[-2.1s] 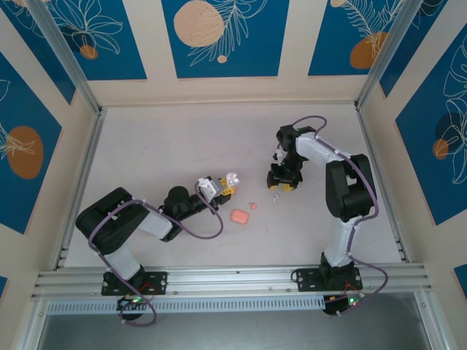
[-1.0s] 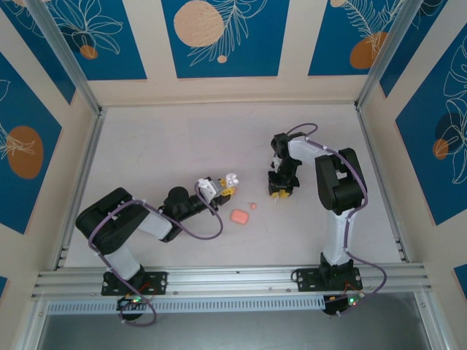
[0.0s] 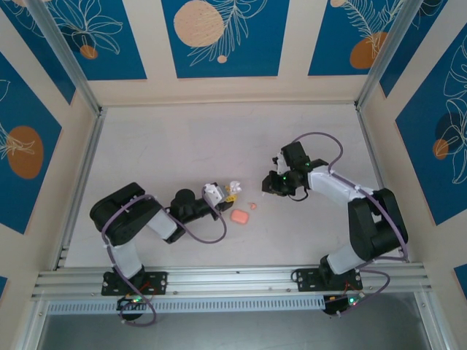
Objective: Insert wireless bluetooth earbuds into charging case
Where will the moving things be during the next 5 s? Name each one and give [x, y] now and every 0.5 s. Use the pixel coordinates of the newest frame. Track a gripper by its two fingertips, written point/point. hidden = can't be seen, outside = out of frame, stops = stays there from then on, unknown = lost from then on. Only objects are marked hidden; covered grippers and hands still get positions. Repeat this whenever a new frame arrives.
white round charging case: [235, 187] [237, 187] [238, 187] [238, 187] [238, 187] [238, 187] [237, 186] [239, 184] [243, 183] [247, 186] [249, 188]
white earbud: [263, 193] [249, 190] [242, 190] [240, 190] [239, 190] [239, 189] [239, 188] [242, 186] [246, 185] [250, 188] [252, 190]
robot's left gripper: [234, 191]/[236, 195] [237, 192]/[239, 195] [237, 192]/[239, 195] [238, 192]/[240, 196] [238, 192]/[240, 196] [238, 192]/[240, 195] [238, 190]/[240, 194] [238, 189]/[240, 193] [241, 187]/[243, 191] [247, 190]/[248, 194] [249, 193]/[250, 197]
robot's right gripper: [269, 188]/[273, 189] [255, 179]/[259, 180] [249, 183]/[253, 183] [248, 180]/[252, 181] [247, 181]/[251, 182] [247, 183]/[251, 183] [246, 182]/[252, 183] [251, 172]/[259, 173] [265, 165]/[273, 164] [267, 178]/[279, 164] [261, 199]/[267, 180]

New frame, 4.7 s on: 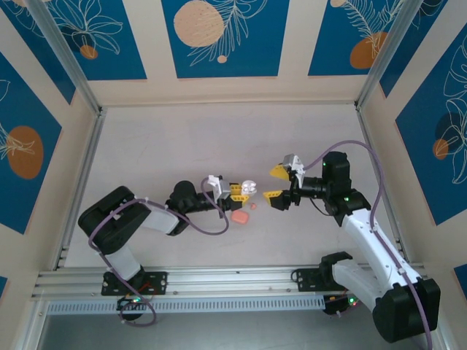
white round charging case: [249, 187] [250, 188] [250, 188] [249, 190] [249, 190] [249, 190] [250, 190] [252, 190] [256, 187] [267, 180] [277, 173]
robot's left gripper: [249, 192]/[250, 196] [249, 192]/[250, 196] [249, 191]/[250, 196] [249, 191]/[250, 196] [249, 191]/[250, 196] [249, 191]/[250, 196] [249, 190]/[250, 197] [248, 185]/[251, 199] [240, 180]/[248, 196] [233, 178]/[244, 191] [230, 179]/[242, 191]
robot's right gripper: [265, 189]/[274, 170] [257, 202]/[261, 183] [253, 201]/[255, 184] [262, 192]/[264, 181] [259, 193]/[260, 182] [255, 193]/[255, 185] [255, 191]/[255, 187] [256, 194]/[256, 190] [266, 185]/[267, 182] [278, 180]/[279, 178] [285, 175]/[287, 174]

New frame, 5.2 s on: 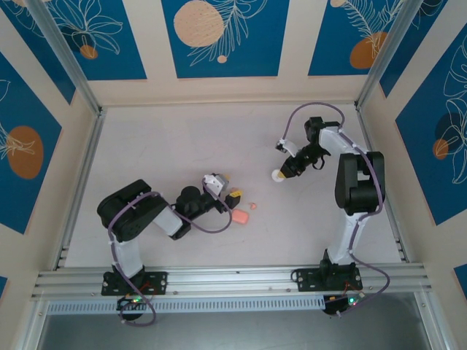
robot's left gripper: [229, 179]/[241, 190] [229, 180]/[240, 191] [229, 181]/[240, 191] [229, 181]/[240, 191] [227, 183]/[238, 192] [229, 181]/[241, 188] [232, 197]/[246, 204] [228, 204]/[244, 211] [231, 207]/[248, 214] [230, 209]/[248, 217] [232, 213]/[249, 221]
robot's right gripper: [287, 177]/[288, 176] [291, 179]/[293, 178] [292, 181]/[295, 178] [291, 180]/[296, 176] [289, 171]/[295, 166] [283, 162]/[292, 157] [285, 159]/[296, 160] [287, 167]/[300, 170] [287, 170]/[300, 173] stops

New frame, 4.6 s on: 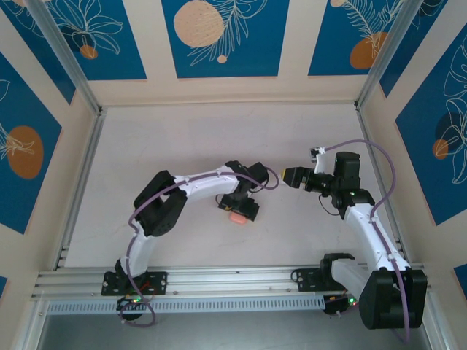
pink charging case: [238, 217] [237, 217] [237, 217] [238, 216] [238, 215] [240, 214] [241, 213] [241, 214] [242, 214] [244, 207] [246, 202]
robot's left gripper: [230, 211]/[248, 218] [231, 214]/[249, 221] [232, 214]/[245, 220] [227, 213]/[237, 222] [232, 209]/[238, 221] [239, 204]/[243, 218] [240, 203]/[244, 217] [239, 204]/[243, 218] [240, 203]/[245, 217] [237, 196]/[245, 218] [221, 188]/[228, 211]
robot's right gripper: [287, 171]/[300, 173] [286, 172]/[300, 174] [286, 172]/[300, 174] [287, 175]/[298, 179] [280, 185]/[287, 189] [259, 201]/[266, 204] [247, 208]/[253, 209] [243, 210]/[248, 212] [242, 211]/[247, 212] [247, 206]/[250, 205] [252, 200]/[254, 198]

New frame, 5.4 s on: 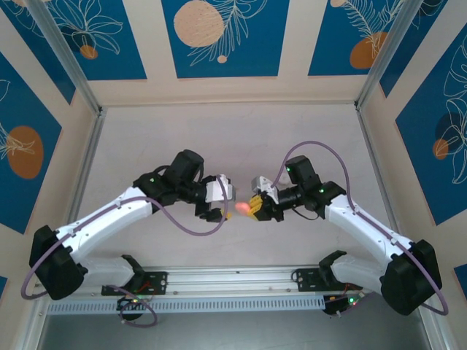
pink charging case: [244, 209] [240, 211] [238, 211] [236, 210] [244, 199] [246, 198] [246, 198] [244, 201] [242, 202] stops
robot's left gripper: [230, 193]/[229, 214] [232, 202]/[229, 218] [234, 207]/[232, 216] [233, 207]/[232, 213] [240, 197]/[240, 203] [242, 195]/[242, 201] [239, 196]/[239, 211] [237, 198]/[237, 212] [238, 199]/[238, 209] stops
robot's right gripper: [250, 210]/[250, 206] [246, 213]/[246, 209] [242, 212]/[242, 208] [249, 209]/[251, 195] [254, 206]/[257, 188] [249, 201]/[251, 190] [250, 194]/[251, 189] [249, 202]/[249, 197] [246, 203]/[246, 198] [245, 202]/[245, 191] [247, 193]/[249, 183]

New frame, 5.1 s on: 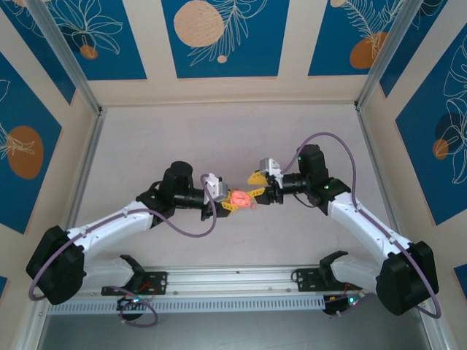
pink charging case: [240, 199] [236, 200] [225, 198] [215, 191] [207, 186] [205, 187] [203, 189] [202, 190] stops
robot's left gripper: [237, 201]/[237, 207] [233, 203]/[233, 209] [222, 201]/[224, 206] [215, 194]/[218, 198] [203, 189]/[207, 193] [201, 193]/[205, 197] [200, 192]/[204, 196] [199, 194]/[203, 197] [199, 193]/[203, 197] [199, 194]/[203, 197] [202, 201]/[206, 205]
robot's right gripper: [249, 189]/[251, 179] [252, 185]/[255, 175] [258, 174]/[266, 171] [247, 174]/[257, 174] [231, 177]/[240, 176] [232, 189]/[240, 187] [237, 195]/[246, 193] [236, 189]/[246, 187] [235, 193]/[243, 192] stops

